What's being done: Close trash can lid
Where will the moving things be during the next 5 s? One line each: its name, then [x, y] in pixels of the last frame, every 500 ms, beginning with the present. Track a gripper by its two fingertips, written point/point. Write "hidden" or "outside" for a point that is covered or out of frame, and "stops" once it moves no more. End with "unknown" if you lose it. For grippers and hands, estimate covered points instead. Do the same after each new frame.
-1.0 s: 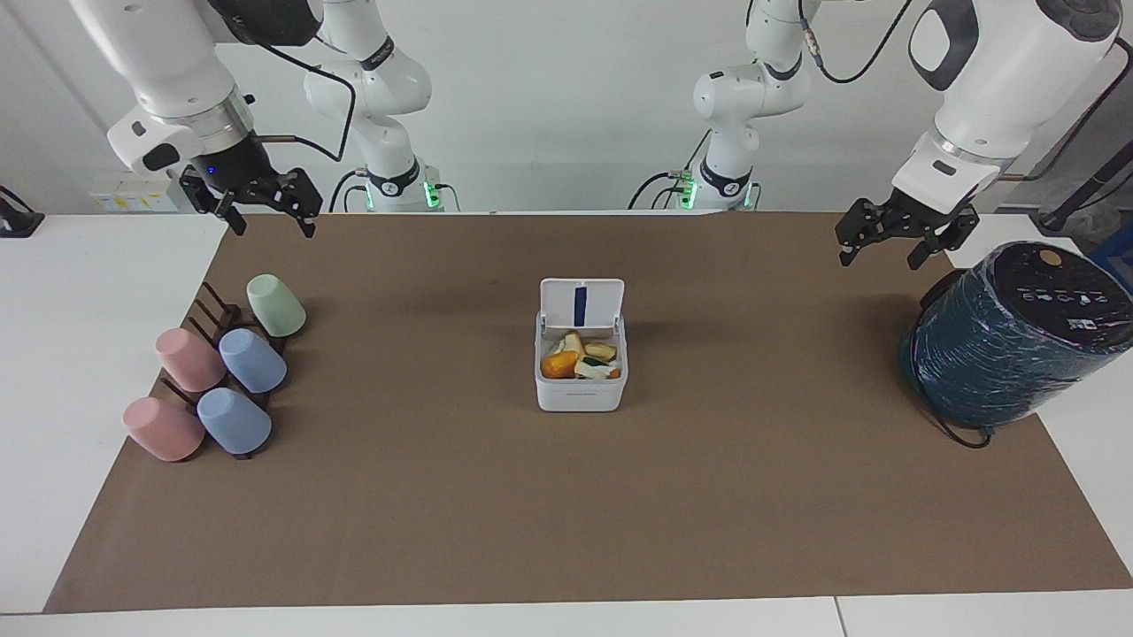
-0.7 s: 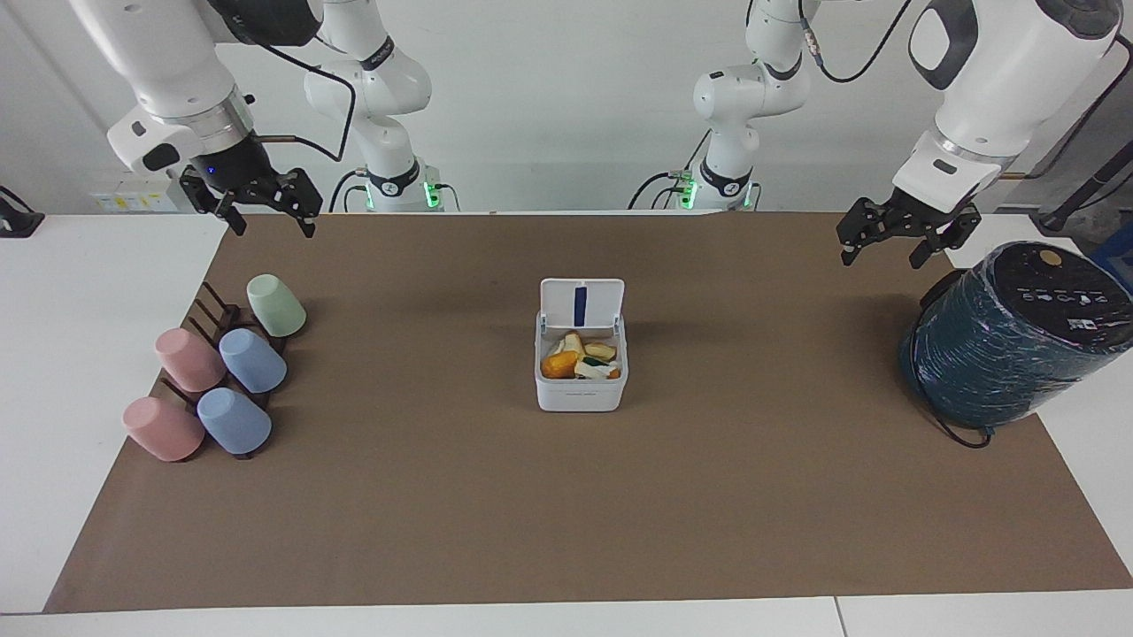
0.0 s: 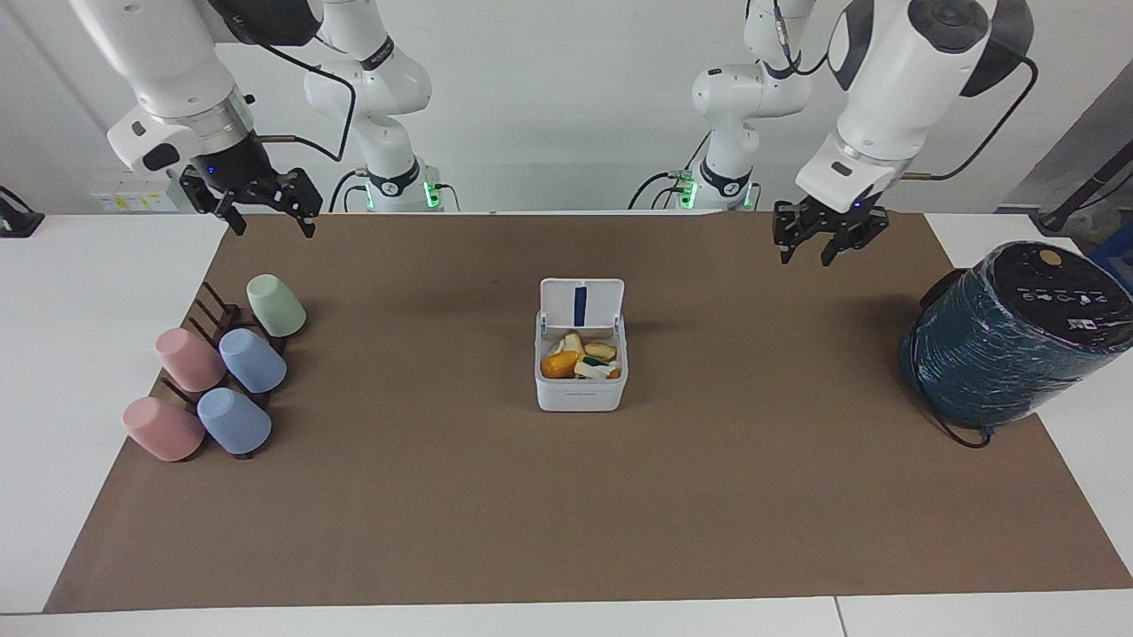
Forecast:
white trash can lid: [581, 304] [581, 304] [581, 304] [581, 304] [581, 317] [581, 324] [581, 336] stops
robot's left gripper: [786, 258]/[826, 260] [704, 251]/[705, 251] [641, 255]/[641, 255] [608, 278]/[609, 278] [594, 307]/[595, 307] [590, 324]/[590, 324] [586, 346]/[587, 346] [582, 358]/[582, 358] [580, 360]/[581, 360] [583, 357]/[583, 358] [666, 343]/[667, 343]

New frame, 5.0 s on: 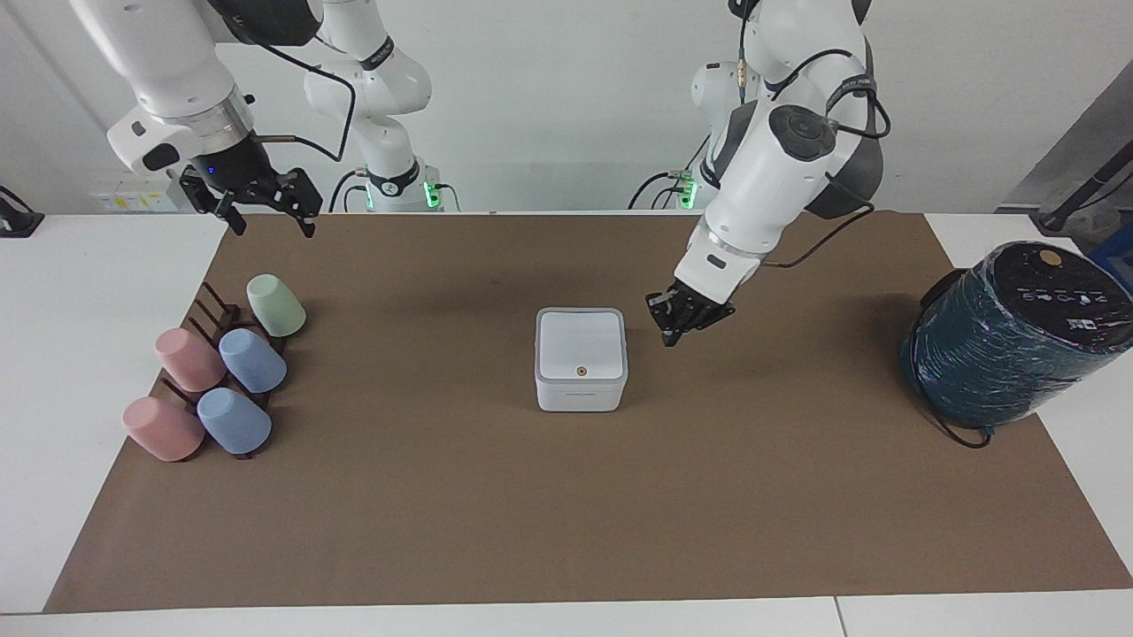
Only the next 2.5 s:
robot's left gripper: [666, 343]/[667, 343] [781, 305]/[782, 305] [863, 277]/[864, 277] [875, 266]/[890, 267] [859, 262]/[923, 266] [858, 263]/[923, 268]

